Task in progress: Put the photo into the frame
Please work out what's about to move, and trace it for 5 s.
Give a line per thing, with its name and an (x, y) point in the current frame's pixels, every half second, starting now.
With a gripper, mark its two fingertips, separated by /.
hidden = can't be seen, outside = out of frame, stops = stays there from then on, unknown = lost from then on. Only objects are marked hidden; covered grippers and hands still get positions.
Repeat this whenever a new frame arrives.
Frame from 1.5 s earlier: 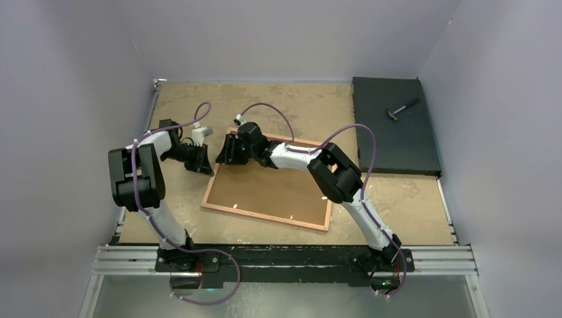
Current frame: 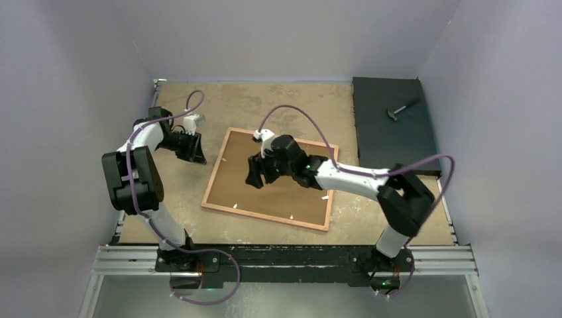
pink picture frame with photo: (274, 176) (276, 177) (278, 179) (282, 180) (270, 169) (264, 168) (262, 164) (261, 159) (259, 152) (263, 140) (279, 120)
robot's left gripper: (203, 161)/(207, 162) (193, 151)/(203, 156) (189, 150)/(200, 156) (202, 169)/(210, 182) (203, 172)/(206, 191) (211, 168)/(210, 186) (217, 162)/(215, 167) (215, 151)/(214, 156) (213, 144)/(213, 151) (191, 91)/(209, 119) (185, 110)/(205, 123)
robot's right gripper: (246, 182)/(258, 173) (265, 225)/(274, 212) (267, 221)/(273, 213) (263, 217)/(264, 217) (245, 194)/(245, 194) (240, 186)/(241, 186) (232, 180)/(240, 170) (235, 180)/(249, 158) (250, 166)/(255, 158) (255, 125)/(260, 122) (305, 98)/(309, 99)

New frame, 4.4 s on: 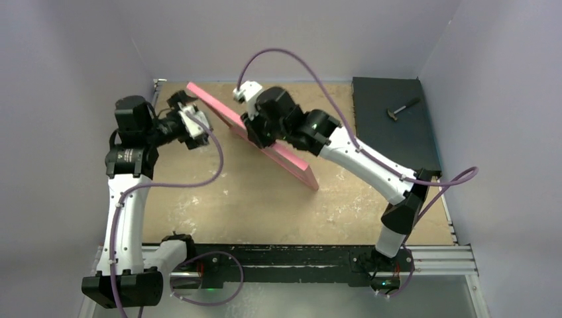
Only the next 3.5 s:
pink picture frame with photo: (261, 142) (277, 123) (277, 137) (274, 154) (277, 159) stops
robot's left gripper: (198, 99)/(213, 127) (184, 104)/(204, 119) (187, 139)/(206, 149) (190, 160)/(211, 166) (186, 152)/(209, 153) (191, 155)/(214, 157) (192, 149)/(216, 152) (192, 149)/(216, 150)
robot's right gripper: (251, 135)/(256, 131) (302, 95)/(306, 96) (308, 133)/(312, 134) (308, 153)/(318, 156) (325, 139)/(346, 145) (372, 141)/(396, 152) (367, 141)/(391, 149) (365, 138)/(389, 144)

